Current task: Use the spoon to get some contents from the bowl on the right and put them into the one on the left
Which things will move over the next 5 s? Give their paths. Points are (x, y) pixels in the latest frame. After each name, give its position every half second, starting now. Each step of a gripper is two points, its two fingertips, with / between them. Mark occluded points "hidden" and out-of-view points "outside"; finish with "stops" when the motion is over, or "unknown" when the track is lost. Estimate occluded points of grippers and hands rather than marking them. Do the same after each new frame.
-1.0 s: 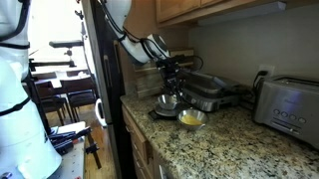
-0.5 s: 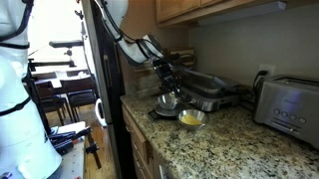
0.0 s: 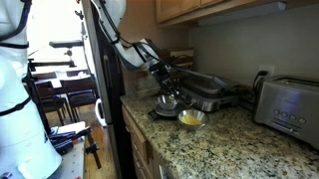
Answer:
metal spoon: (180, 101) (180, 100) (180, 99) (181, 100) (181, 99) (182, 97) (183, 94) (183, 92) stops
black robot gripper: (177, 100)/(180, 99) (177, 98)/(179, 97) (177, 97)/(179, 96) (178, 98)/(180, 96) (178, 97)/(180, 95) (179, 95)/(181, 94) (180, 93)/(181, 91) (180, 91)/(182, 89) stops

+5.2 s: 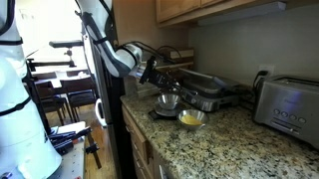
metal spoon: (183, 90) (183, 92) (184, 96) (187, 102) (193, 111) (201, 124) (210, 133) (219, 143) (223, 150) stops
black robot gripper: (180, 89)/(182, 88) (180, 92)/(183, 90) (181, 95)/(184, 94) (186, 100)/(188, 100) (193, 107)/(196, 107) (201, 118)/(205, 118) (211, 126)/(215, 126) (222, 137)/(225, 137) (227, 146)/(231, 147) (223, 145)/(234, 148) (212, 128)/(236, 135)

